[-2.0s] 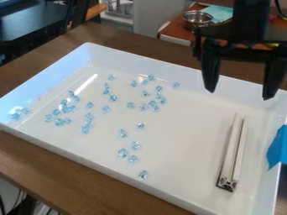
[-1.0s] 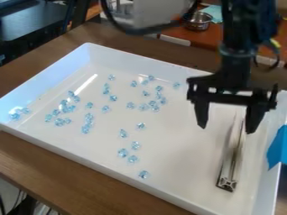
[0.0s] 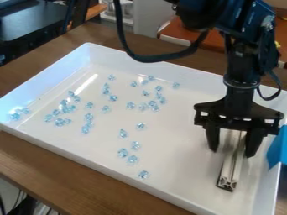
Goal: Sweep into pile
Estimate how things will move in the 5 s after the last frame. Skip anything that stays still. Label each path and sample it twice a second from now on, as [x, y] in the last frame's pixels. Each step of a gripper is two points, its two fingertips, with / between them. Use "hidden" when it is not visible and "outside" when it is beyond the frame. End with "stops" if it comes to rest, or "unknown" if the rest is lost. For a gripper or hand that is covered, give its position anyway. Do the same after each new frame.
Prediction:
silver aluminum bar: [233, 154] [219, 147] [199, 134] [178, 118] [157, 103] [141, 101] [125, 100] [109, 98] [90, 104] [70, 112] [71, 114]
blue crystal beads: [106, 112] [106, 112] [105, 112] [105, 112] [104, 112] [100, 113] [95, 113] [91, 114] [78, 118] [64, 123] [56, 125]
black robot gripper: [214, 152]/[248, 157] [209, 146]/[233, 150] [191, 132]/[212, 135] [171, 116]/[190, 119] [150, 100]/[169, 102] [134, 101]/[152, 99] [118, 101]/[135, 96] [102, 101]/[118, 93] [83, 108]/[99, 100] [62, 116]/[80, 108] [64, 119]/[83, 111]

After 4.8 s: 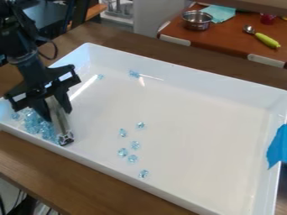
silver aluminum bar: [57, 116] [92, 111] [147, 119] [188, 139] [179, 154] [148, 152] [124, 137] [95, 124] [61, 118] [48, 129] [73, 123]
blue crystal beads: [56, 125] [55, 125] [55, 125] [55, 125] [55, 125] [53, 125] [50, 124] [45, 122] [39, 119] [28, 129] [28, 134]
white plastic tray: [152, 125] [152, 125] [152, 125] [152, 125] [152, 125] [152, 126] [152, 126] [152, 126] [152, 126] [148, 131] [146, 135]
black robot gripper: [50, 121]/[69, 113] [84, 116]/[103, 108] [137, 121]/[158, 114] [177, 137]/[200, 133] [168, 151]/[191, 149] [138, 147]/[160, 146] [117, 130]/[138, 132] [92, 116]/[109, 121] [59, 111]/[76, 118] [47, 120]/[65, 127] [70, 114]/[91, 120]

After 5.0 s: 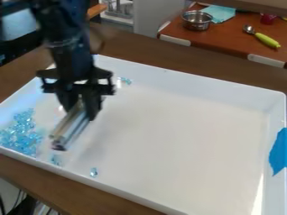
silver aluminum bar: [73, 123] [114, 141] [127, 152] [100, 150] [73, 148] [47, 127] [76, 111] [112, 104] [124, 103] [112, 93] [97, 90]
blue crystal beads: [28, 134] [28, 134] [28, 134] [27, 134] [26, 134] [18, 136] [14, 140] [14, 139] [17, 134] [20, 127] [19, 127]
white plastic tray: [146, 135] [146, 135] [146, 135] [146, 135] [145, 136] [144, 138] [143, 140] [143, 140] [144, 137] [146, 133] [146, 132]
black robot gripper: [70, 114]/[91, 120] [107, 133]/[130, 137] [119, 144]/[143, 146] [94, 139]/[116, 143] [68, 134]/[89, 139] [43, 116]/[64, 122] [70, 102]/[92, 106] [105, 100]/[125, 101] [115, 101]/[135, 100] [104, 95]/[121, 91] [89, 95]/[104, 87]

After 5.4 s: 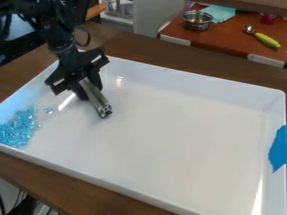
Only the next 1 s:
silver aluminum bar: [93, 95] [88, 110] [61, 124]
blue crystal beads: [19, 127] [15, 136] [8, 146]
white plastic tray: [146, 132] [143, 137] [139, 143]
black robot gripper: [85, 100]/[100, 91] [80, 114]/[96, 104] [52, 128]/[70, 117]

